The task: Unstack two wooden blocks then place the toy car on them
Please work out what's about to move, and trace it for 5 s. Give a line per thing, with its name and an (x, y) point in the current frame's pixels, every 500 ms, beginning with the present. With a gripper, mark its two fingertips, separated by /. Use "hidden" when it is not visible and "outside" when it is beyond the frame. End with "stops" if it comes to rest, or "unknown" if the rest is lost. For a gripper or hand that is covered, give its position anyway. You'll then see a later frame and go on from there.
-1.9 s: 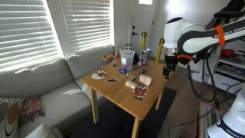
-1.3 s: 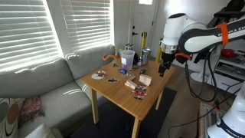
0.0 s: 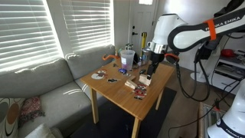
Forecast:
thick wooden block: (145, 78) (145, 78) (145, 79) (149, 75) (151, 74) (153, 75) (154, 77) stops
gripper: (153, 73)/(149, 79) (149, 76)/(147, 80) (148, 78)/(146, 80) (148, 77)/(146, 79) (155, 71)/(154, 73) (156, 74)/(154, 76) (156, 77)/(154, 79) (157, 73)/(154, 77) (158, 70)/(153, 75) (153, 74)/(147, 79) (149, 77)/(143, 82)

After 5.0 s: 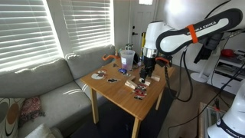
thin wooden block: (145, 80) (148, 75) (151, 70) (153, 66) (154, 66) (156, 65) (157, 65) (158, 67) stops
thin wooden block: (144, 82) (147, 77) (150, 72) (152, 68) (154, 67) (155, 66) (156, 67) (157, 69) stops
gripper: (149, 77)/(143, 82) (146, 81)/(143, 83) (146, 80)/(144, 81) (156, 64)/(154, 65) (160, 61)/(158, 62) (159, 63)/(158, 64) (158, 66)/(156, 67) (158, 68)/(157, 69) (160, 66)/(157, 69) (159, 66)/(157, 68) (159, 68)/(158, 69)

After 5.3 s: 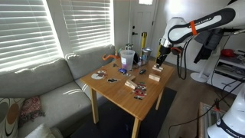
thin wooden block: (158, 67) (158, 67) (156, 66) (155, 66) (154, 66) (153, 69) (151, 71) stops
gripper: (159, 67)/(158, 68) (160, 66)/(157, 67) (158, 68)/(155, 68) (157, 69)/(154, 69) (156, 69)/(152, 68) (154, 70)/(151, 69) (155, 69)/(148, 67) (161, 66)/(150, 63) (164, 68)/(153, 66) (163, 69)/(153, 67) (163, 70)/(153, 67)

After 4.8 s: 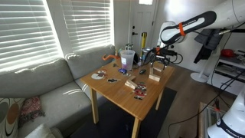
thin wooden block: (157, 69) (158, 69) (160, 68) (163, 66) (163, 66) (160, 69) (159, 70) stops
gripper: (163, 70)/(153, 67) (162, 70)/(153, 68) (165, 69)/(155, 67) (167, 65)/(159, 65) (167, 65)/(160, 66) (163, 67)/(159, 70) (161, 68)/(160, 73) stops

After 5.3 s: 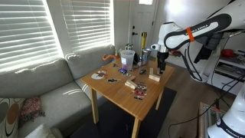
dark green toy car: (142, 72) (142, 72) (142, 72) (142, 72) (142, 72) (142, 72) (143, 71) (144, 71) (147, 68) (151, 65) (154, 69)
gripper: (159, 68)/(161, 73) (159, 62)/(159, 68) (152, 58)/(150, 62) (151, 58)/(149, 62) (146, 60)/(147, 66) (141, 64)/(145, 70) (140, 68)/(145, 73) (142, 71)/(144, 73) (145, 65)/(146, 67) (149, 64)/(150, 66) (152, 68)/(152, 69)

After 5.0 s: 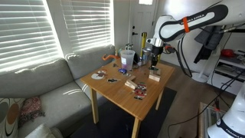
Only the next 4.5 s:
gripper: (152, 68)/(152, 69) (154, 69)/(153, 71) (154, 69)/(154, 70) (154, 69)/(154, 70) (155, 69)/(155, 70) (156, 69)/(155, 70) (155, 69)/(154, 71) (155, 66)/(154, 71) (156, 62)/(155, 67) (159, 58)/(158, 63)

